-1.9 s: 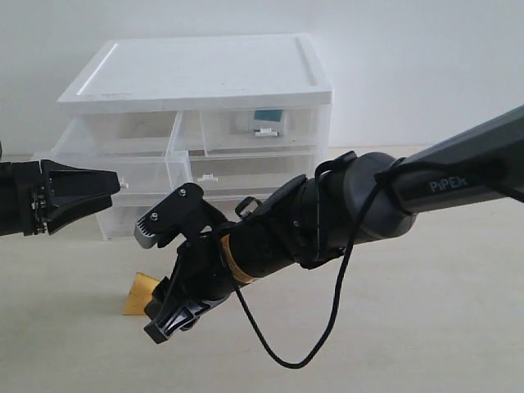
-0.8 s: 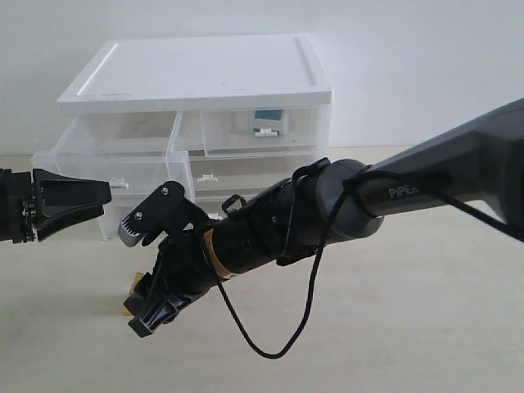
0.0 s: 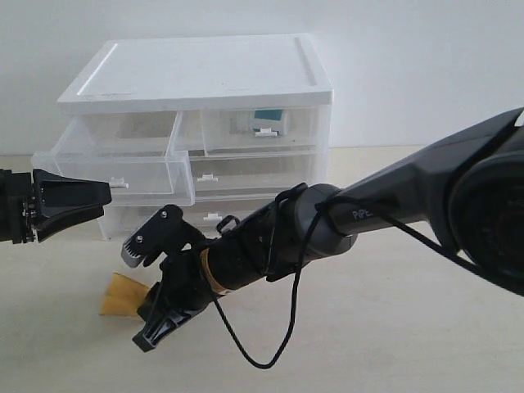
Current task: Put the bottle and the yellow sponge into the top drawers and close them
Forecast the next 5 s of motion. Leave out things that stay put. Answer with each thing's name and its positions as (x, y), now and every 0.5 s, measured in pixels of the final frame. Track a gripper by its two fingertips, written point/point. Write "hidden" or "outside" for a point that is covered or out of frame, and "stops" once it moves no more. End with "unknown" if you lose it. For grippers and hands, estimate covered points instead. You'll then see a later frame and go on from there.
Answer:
yellow wedge sponge: (126, 298) (124, 296) (121, 296) (113, 298) (108, 299) (103, 283) (82, 150) (74, 58) (110, 109) (131, 148) (144, 168)
robot's left gripper: (105, 207)/(114, 193) (105, 207)/(114, 193) (105, 207)/(114, 193) (104, 207)/(113, 193) (104, 207)/(113, 193) (104, 205)/(113, 192) (83, 218)/(92, 205) (82, 222)/(91, 209) (82, 222)/(91, 210) (82, 222)/(91, 210) (114, 227)/(123, 216)
robot's right gripper: (139, 317)/(152, 301) (129, 337)/(152, 299) (104, 306)/(127, 271) (103, 322)/(125, 287) (90, 311)/(107, 290) (104, 327)/(122, 304) (65, 164)/(91, 143) (56, 83)/(83, 67) (103, 122)/(126, 108) (80, 91)/(120, 75) (169, 112)/(205, 97)

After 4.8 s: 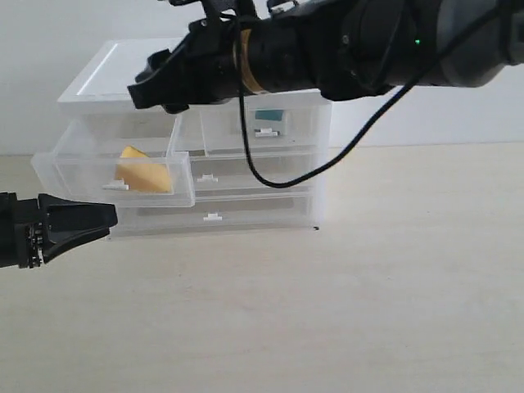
yellow wedge sponge: (143, 171) (146, 164) (148, 156) (151, 144) (155, 134) (155, 130) stops
small clear plastic drawer: (121, 160) (125, 155) (129, 149) (134, 140) (140, 132) (141, 128) stops
robot's left gripper: (108, 225)/(117, 214) (113, 212)/(122, 202) (108, 167)/(116, 154) (105, 145)/(114, 131) (120, 132)/(132, 119) (117, 124)/(129, 112) (115, 120)/(128, 108) (123, 133)/(134, 122) (119, 135)/(124, 132) (107, 182)/(108, 182) (82, 247)/(83, 248)
robot's right gripper: (136, 85)/(175, 71) (172, 169)/(206, 153) (169, 197)/(203, 182) (202, 179)/(235, 163) (218, 145)/(252, 130) (228, 113)/(264, 99) (220, 135)/(254, 121) (211, 132)/(245, 119) (235, 133)/(252, 127) (286, 164)/(286, 164) (334, 184)/(334, 184)

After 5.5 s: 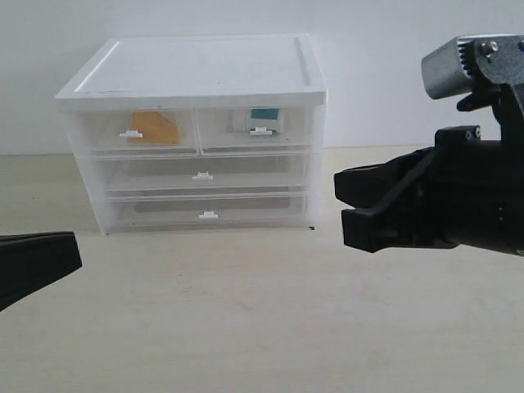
robot's left gripper: (80, 248)/(80, 249) outside outside outside outside outside outside outside outside stops
robot's right gripper: (335, 181)/(335, 181) (334, 182)/(334, 182) (334, 182)/(334, 182) (335, 182)/(335, 182) (335, 182)/(335, 182) (335, 182)/(335, 182) (335, 182)/(335, 182) (335, 182)/(335, 182) (335, 182)/(335, 182) (335, 182)/(335, 182) (430, 135)/(430, 135)

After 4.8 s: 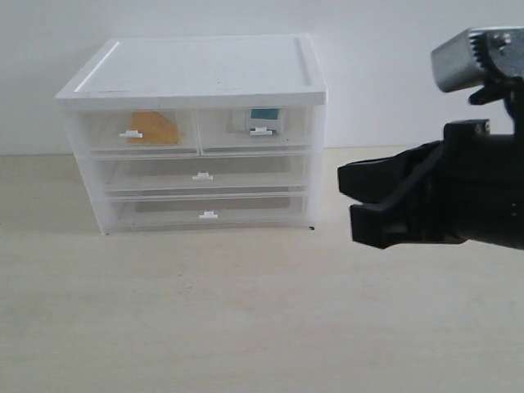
robot's right gripper: (342, 171)/(342, 171) outside outside outside outside outside outside outside outside outside outside

